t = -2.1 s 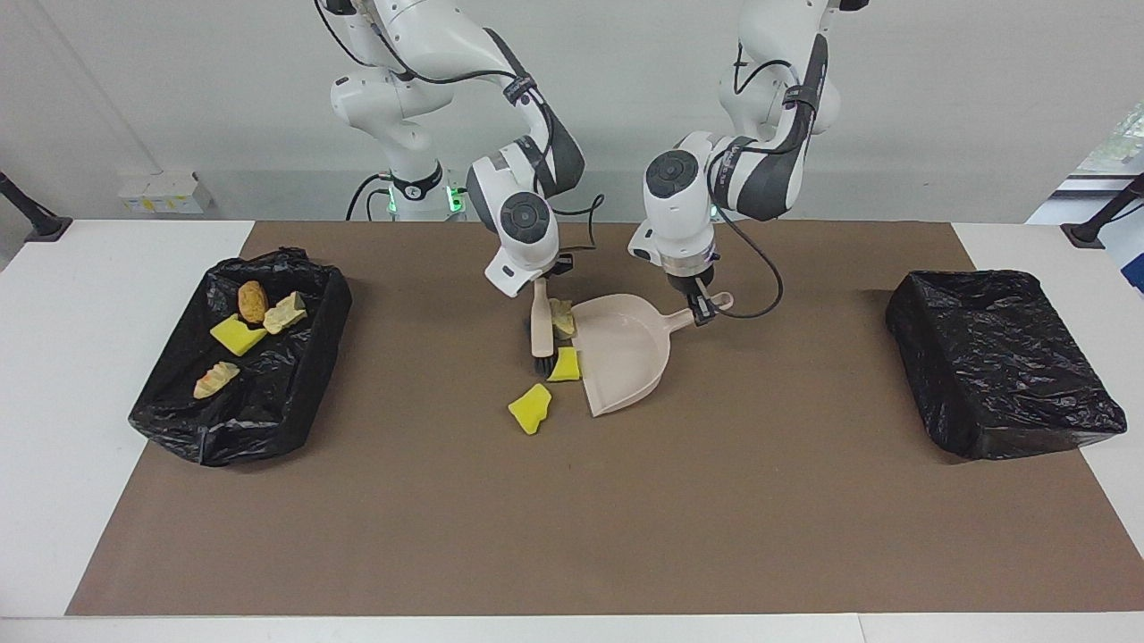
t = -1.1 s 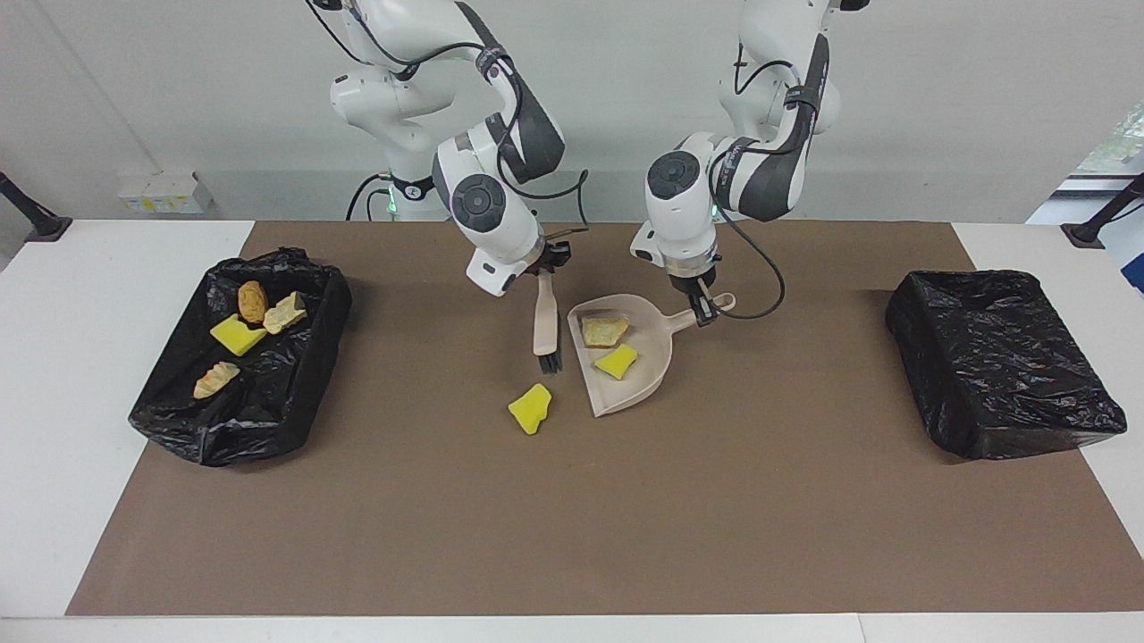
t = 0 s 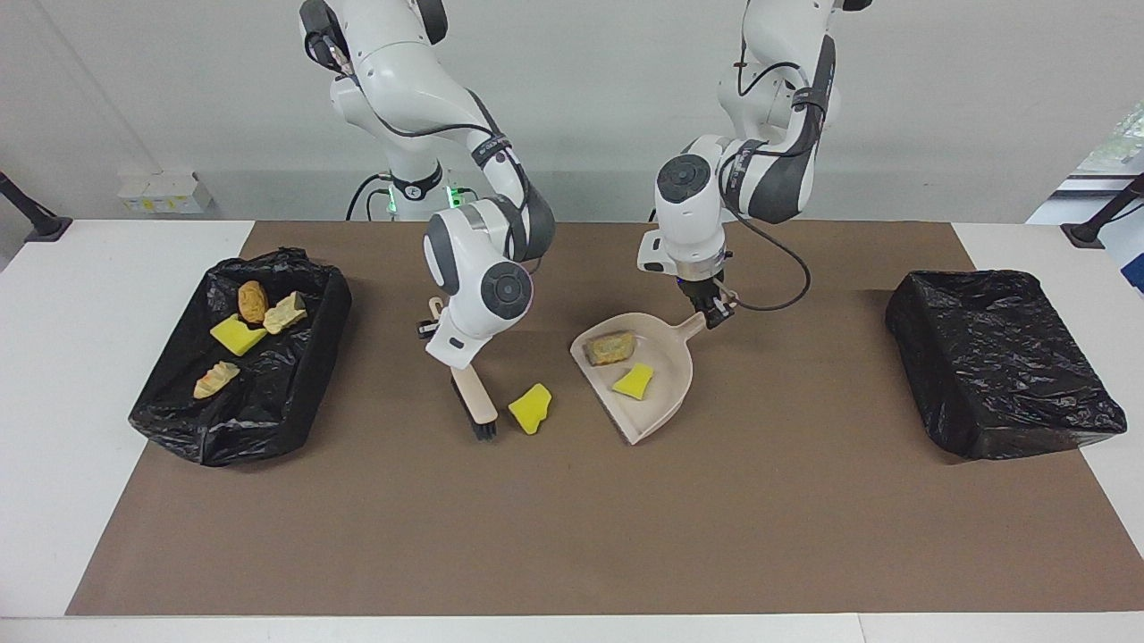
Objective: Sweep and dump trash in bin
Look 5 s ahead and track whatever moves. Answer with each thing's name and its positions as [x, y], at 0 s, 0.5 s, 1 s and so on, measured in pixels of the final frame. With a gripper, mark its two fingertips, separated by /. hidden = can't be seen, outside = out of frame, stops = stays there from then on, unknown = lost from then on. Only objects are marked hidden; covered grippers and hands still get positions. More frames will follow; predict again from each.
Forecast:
beige hand brush: [467, 382] [514, 368] [570, 345] [556, 327] [517, 334] [514, 357] [520, 357] [519, 357] [518, 357] [527, 361] [540, 370]
yellow sponge piece: [633, 380] [633, 380] [655, 384] [655, 387] [657, 389] [656, 386] [663, 382] [665, 387] stops
yellow and green sponge piece: [529, 407] [559, 402] [615, 397] [606, 408] [603, 412] [601, 410] [602, 410] [598, 413] stops
robot's left gripper: [702, 316]/[712, 327] [702, 316]/[712, 327] [708, 320]/[719, 330] [714, 325]/[723, 337] [721, 332]/[730, 344] stops
robot's right gripper: [439, 332]/[452, 330] [484, 321]/[496, 318] [540, 299]/[552, 294] [527, 283]/[539, 278] [479, 289]/[491, 284] [492, 311]/[504, 307] [498, 308]/[510, 304] [498, 308]/[511, 304] [498, 306]/[510, 303] [512, 307]/[524, 304] [524, 315]/[536, 313]

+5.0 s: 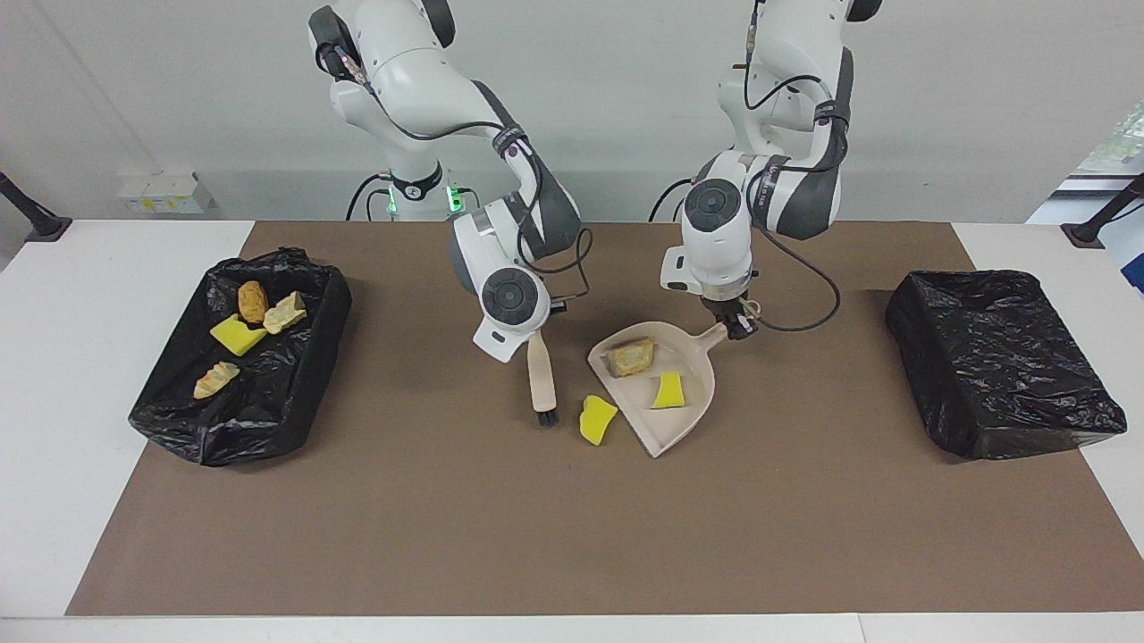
beige hand brush: [540, 370] [557, 385] [589, 370] [568, 362] [508, 361] [438, 340] [450, 318] [532, 294] [577, 275] [579, 271] [587, 267]
beige dustpan: [654, 380] [654, 385] [654, 386] [661, 378] [688, 362] [759, 334] [840, 315] [929, 302] [1030, 293] [1070, 305] [1081, 318]
yellow sponge piece: [669, 389] [667, 394] [667, 395] [669, 390] [689, 378] [759, 352] [843, 335] [938, 318] [1041, 309] [1081, 318] [1068, 336]
yellow and green sponge piece: [597, 420] [597, 420] [628, 402] [640, 389] [662, 369] [728, 340] [809, 320] [900, 307] [1001, 298] [1042, 311] [1021, 337]
bread piece: [629, 357] [629, 362] [629, 361] [639, 352] [668, 333] [736, 304] [813, 286] [893, 273] [991, 264] [1035, 277] [1046, 291]
robot's left gripper: [723, 325]/[734, 337] [723, 330]/[733, 341] [723, 330]/[733, 342] [722, 341]/[730, 353] [763, 340]/[768, 355] [851, 312]/[857, 326] [939, 296]/[948, 311] [1029, 272]/[1041, 286] [1140, 260]/outside outside outside
robot's right gripper: [525, 315]/[537, 313] [540, 337]/[553, 334] [568, 319]/[580, 315] [548, 312]/[560, 308] [491, 302]/[504, 299] [423, 278]/[437, 277] [428, 258]/[441, 257] [525, 239]/[538, 240] [569, 229]/[581, 229] [571, 225]/[582, 225] [576, 222]/[587, 221]

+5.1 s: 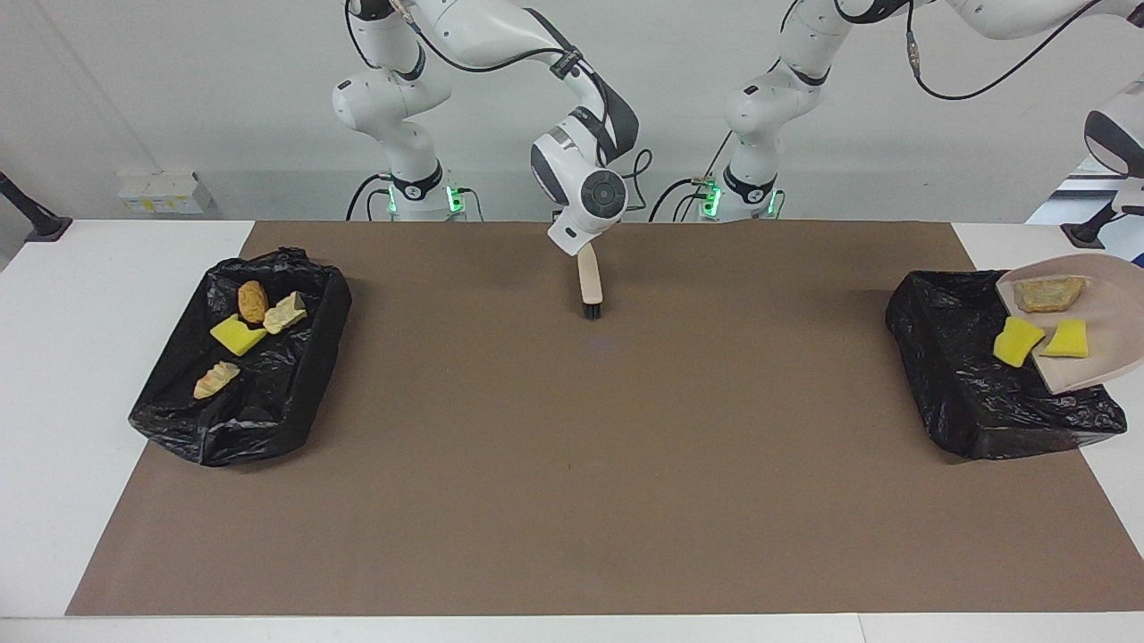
beige dustpan: [1083, 320] [1099, 311] [1105, 302] [1052, 314] [921, 343] [782, 359] [698, 387] [647, 403] [617, 405] [599, 403] [594, 403]
yellow sponge piece: [1065, 339] [1009, 357] [1008, 357] [1008, 357] hidden [1008, 357] stops
yellow and green sponge piece: [1017, 341] [970, 352] [969, 352] [969, 352] hidden [969, 352] stops
bread piece: [1047, 293] [977, 310] [949, 309] [949, 309] hidden [949, 309] stops
robot's left gripper: outside outside outside outside [1039, 305]/[1047, 321] [866, 315]/[877, 329] [753, 315]/[769, 325] [659, 325]/[677, 328] [613, 323]/[630, 325] [598, 325]/[615, 328] [589, 328]/[605, 329]
robot's right gripper: [576, 223]/[587, 223] [576, 222]/[592, 222] [545, 232]/[589, 231] [459, 263]/[508, 255] [395, 276]/[448, 266] [320, 284]/[378, 273] [243, 278]/[306, 274] [206, 220]/[271, 224] [225, 198]/[289, 203] [226, 201]/[290, 204] [226, 208]/[290, 211]

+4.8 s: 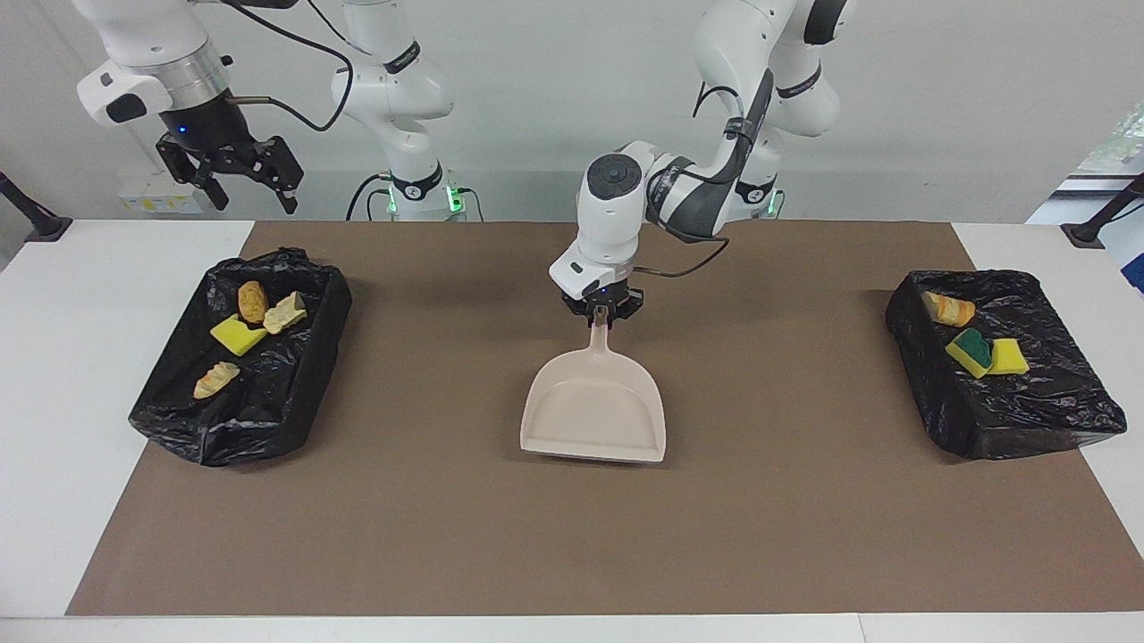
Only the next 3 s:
robot's left gripper: [591, 326]/[607, 327] [590, 329]/[607, 330] [601, 319]/[650, 319] [702, 319]/[752, 316] [785, 282]/[839, 284] [850, 233]/[915, 239] [869, 238]/[937, 244]
robot's right gripper: [226, 206]/[290, 209] [228, 225]/[292, 229] [241, 232]/[308, 233] stops

